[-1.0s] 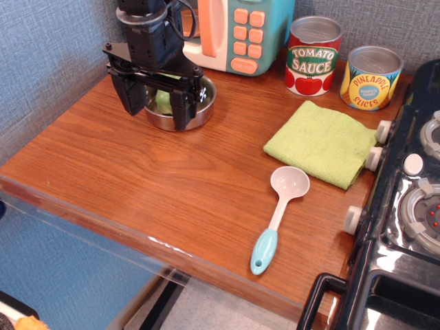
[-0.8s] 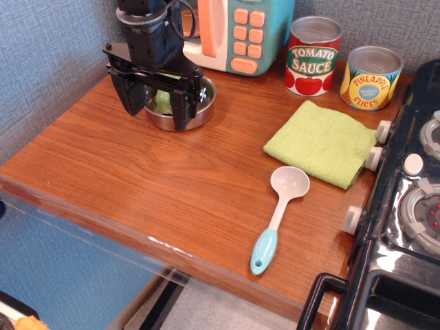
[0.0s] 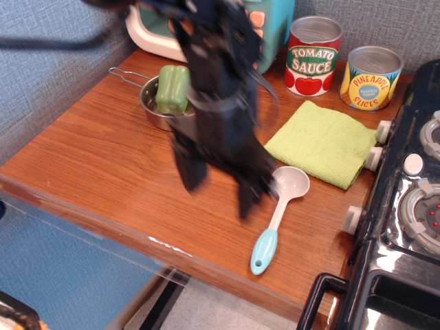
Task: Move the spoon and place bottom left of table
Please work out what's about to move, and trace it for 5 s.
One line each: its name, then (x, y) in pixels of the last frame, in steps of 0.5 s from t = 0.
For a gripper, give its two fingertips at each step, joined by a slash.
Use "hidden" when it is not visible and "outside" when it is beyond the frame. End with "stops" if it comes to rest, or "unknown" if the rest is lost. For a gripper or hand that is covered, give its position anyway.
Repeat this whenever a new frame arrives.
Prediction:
white spoon with blue handle: (279, 214) (279, 214) (279, 214) (279, 214) (279, 214) (289, 212) (287, 176) (209, 114) (106, 96) (56, 97) (66, 111)
black robot gripper: (190, 190)/(244, 218) (211, 257)/(269, 287) (223, 273)/(280, 302) (232, 268)/(288, 295) (241, 264)/(296, 288) (256, 254)/(295, 271) (249, 212)/(277, 225) (169, 150)/(193, 159) (66, 127)/(87, 135) (15, 124)/(33, 132) (24, 137)/(40, 145)

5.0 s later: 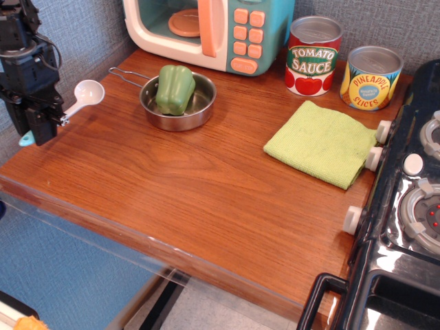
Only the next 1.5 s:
white spoon with blue handle: (66, 111) (71, 125) (71, 129) (71, 129)
black robot gripper: (24, 137)/(40, 145) (32, 140)/(52, 149) (41, 127)/(74, 138) (84, 119)/(118, 136)

